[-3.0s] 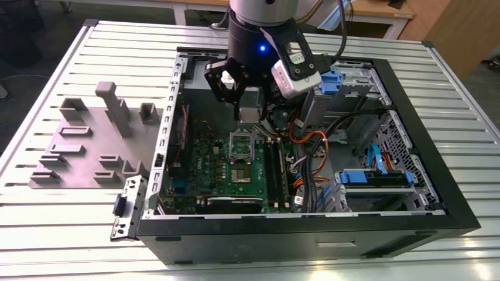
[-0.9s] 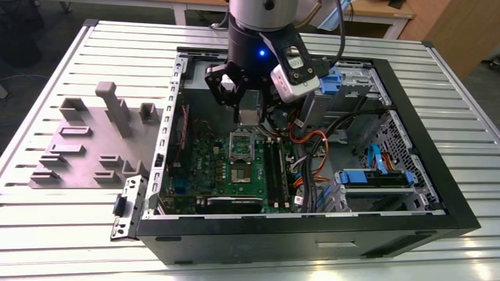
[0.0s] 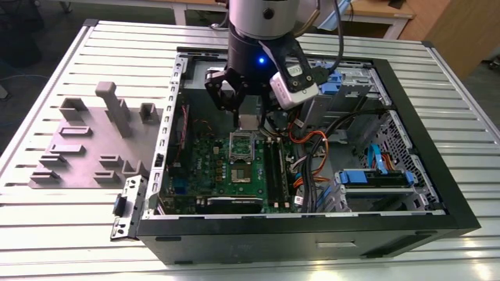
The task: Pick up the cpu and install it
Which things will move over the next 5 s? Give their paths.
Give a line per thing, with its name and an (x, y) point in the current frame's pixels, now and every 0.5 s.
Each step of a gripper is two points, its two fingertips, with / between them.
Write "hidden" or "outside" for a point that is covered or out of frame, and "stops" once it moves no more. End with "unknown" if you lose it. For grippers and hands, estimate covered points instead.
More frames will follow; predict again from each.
silver square CPU: (248, 122) (248, 123) (248, 124) (248, 124) (248, 125) (248, 125) (248, 126) (247, 128) (247, 129) (247, 131) (247, 133)
gripper: (262, 125)/(240, 126) (261, 127)/(240, 127) (261, 127)/(240, 127) (261, 127)/(240, 127) (261, 127)/(240, 127) (261, 127)/(240, 127) (261, 130)/(239, 131) (261, 132)/(239, 133) (260, 133)/(239, 133) (260, 134)/(239, 134) (260, 137)/(239, 137)

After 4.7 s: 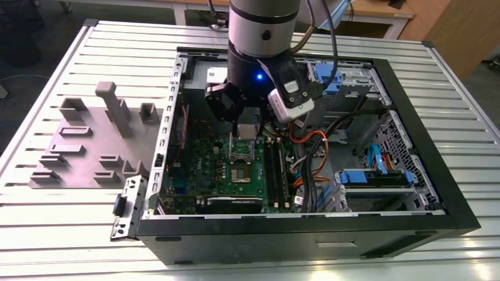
silver square CPU: (247, 131) (246, 135) (246, 138) (246, 140) (246, 141) (246, 142) (245, 143) (245, 144) (245, 146) (245, 149) (245, 151)
gripper: (260, 135)/(239, 135) (260, 139)/(239, 139) (259, 142)/(239, 143) (259, 143)/(239, 144) (259, 144)/(239, 144) (259, 144)/(239, 144) (259, 144)/(239, 145) (259, 148)/(239, 148) (259, 152)/(239, 152) stops

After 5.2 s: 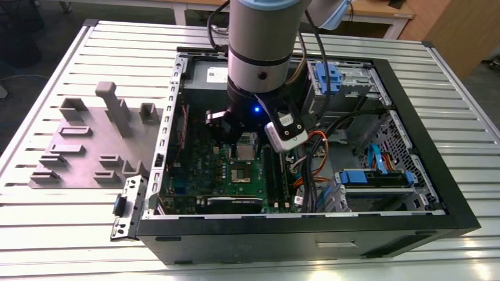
silver square CPU: (245, 151) (245, 153) (245, 154) (244, 156) (243, 159) (243, 161) (243, 162) (242, 166) (242, 168) stops
gripper: (259, 155)/(238, 155) (259, 155)/(238, 155) (258, 157)/(238, 157) (258, 159)/(238, 160) (256, 161)/(237, 162) (256, 163)/(236, 164) (255, 165)/(236, 166) (255, 168)/(236, 169) (255, 171)/(236, 171) stops

